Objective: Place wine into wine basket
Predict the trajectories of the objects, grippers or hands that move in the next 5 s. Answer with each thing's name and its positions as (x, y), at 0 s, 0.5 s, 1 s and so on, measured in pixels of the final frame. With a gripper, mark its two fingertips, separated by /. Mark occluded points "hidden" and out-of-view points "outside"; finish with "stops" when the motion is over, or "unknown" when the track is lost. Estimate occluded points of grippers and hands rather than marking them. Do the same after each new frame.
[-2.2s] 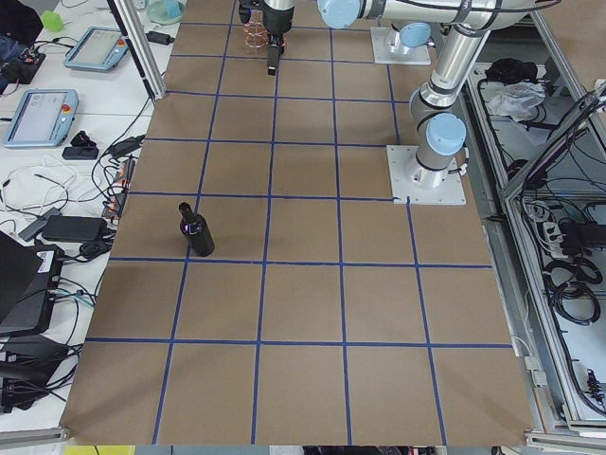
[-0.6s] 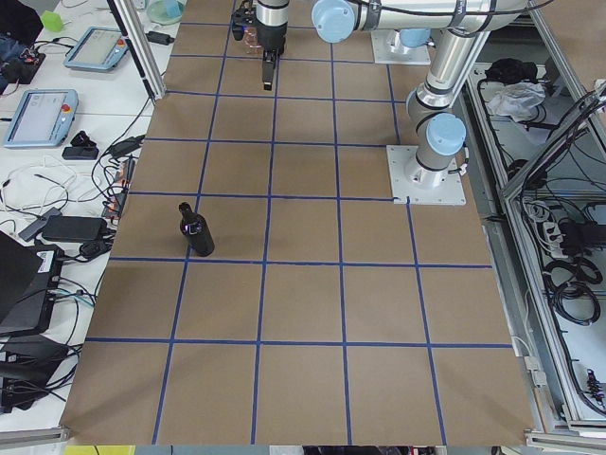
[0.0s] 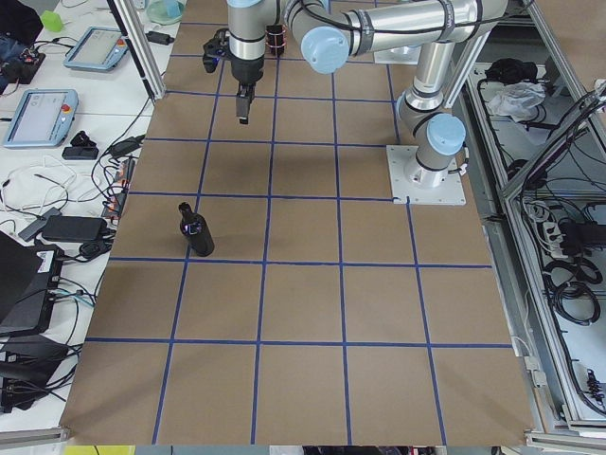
dark wine bottle: (196, 231) (196, 231) (196, 231) (196, 231) (196, 232) (196, 232) (196, 232) (201, 219) (207, 205) (225, 169) (248, 135)
robot's left gripper: (238, 135)/(244, 111) (207, 180)/(216, 154) (189, 215)/(200, 188) (183, 221)/(193, 196) (181, 223)/(190, 200) (181, 225)/(189, 204) (185, 222)/(189, 211) (186, 220)/(189, 211) (193, 205)/(196, 196) (214, 150)/(215, 141) (250, 105)/(251, 97)

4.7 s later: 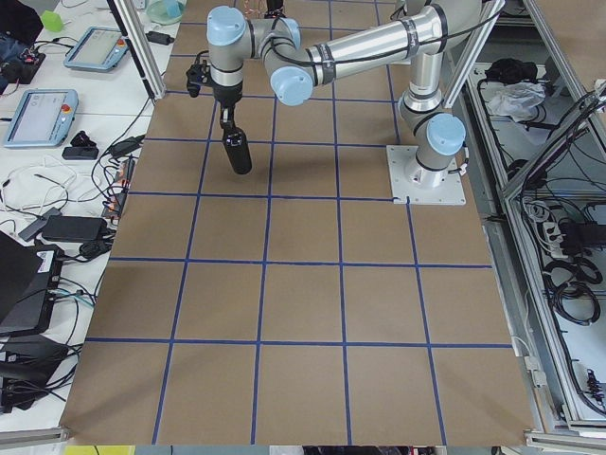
dark wine bottle: (236, 148) (258, 125) (274, 110) (277, 111) (279, 112) stops
robot's left gripper: (232, 128)/(233, 120) (260, 94)/(261, 87) (269, 91)/(271, 85) (273, 93)/(274, 87) (275, 94)/(277, 88) (275, 95)/(278, 86) (272, 93)/(276, 75) (252, 96)/(254, 77) (248, 132)/(248, 110) (251, 141)/(250, 119) (251, 142)/(250, 119)
robot's right gripper: outside outside outside outside outside outside outside outside (279, 16)/(285, 3) (283, 42)/(290, 29) (286, 74)/(293, 63)

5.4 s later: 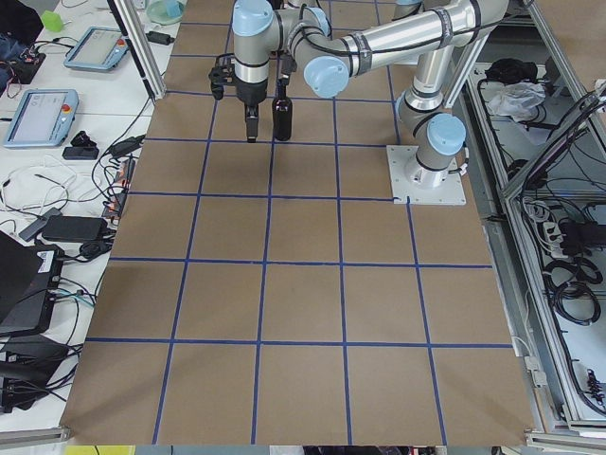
robot's left gripper: (251, 143)/(250, 120) (251, 143)/(250, 120) (250, 143)/(249, 120) (250, 143)/(249, 120) (250, 143)/(249, 120) (251, 144)/(250, 121) (251, 144)/(250, 121) (251, 144)/(249, 121) (251, 144)/(249, 121) (251, 143)/(249, 121) (249, 125)/(249, 102)
robot's right gripper: (284, 85)/(291, 73) (275, 88)/(283, 76) (275, 89)/(281, 78) (275, 89)/(282, 79) (276, 91)/(282, 83) (277, 92)/(282, 86) (278, 94)/(282, 89) (279, 91)/(282, 87) (278, 82)/(281, 78) (282, 43)/(284, 39) outside

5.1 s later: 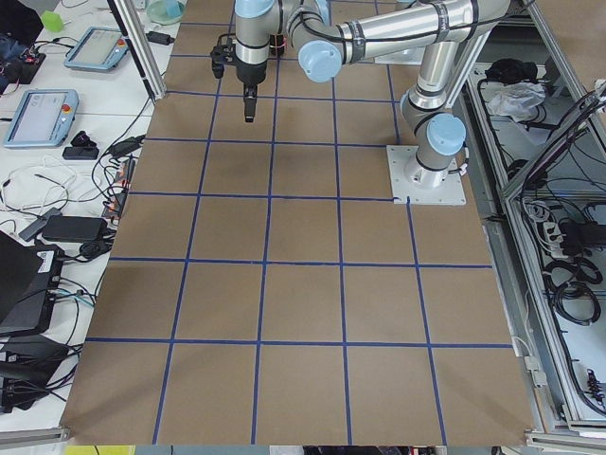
robot's left gripper: (249, 116)/(250, 94) (252, 94)/(254, 73) (266, 85)/(269, 64) (274, 83)/(276, 63) (273, 85)/(276, 65) (274, 89)/(276, 68) stops

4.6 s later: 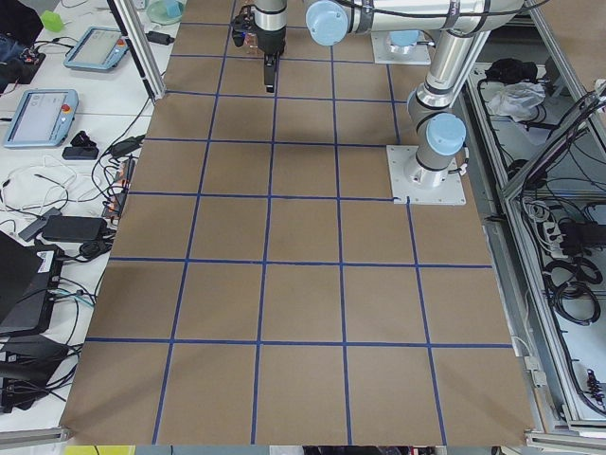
robot's left gripper: (271, 92)/(273, 72) (272, 93)/(274, 72) (276, 95)/(278, 76) (276, 90)/(278, 71) (276, 88)/(277, 68) (276, 88)/(276, 69) (281, 87)/(280, 67) (284, 87)/(283, 67) stops

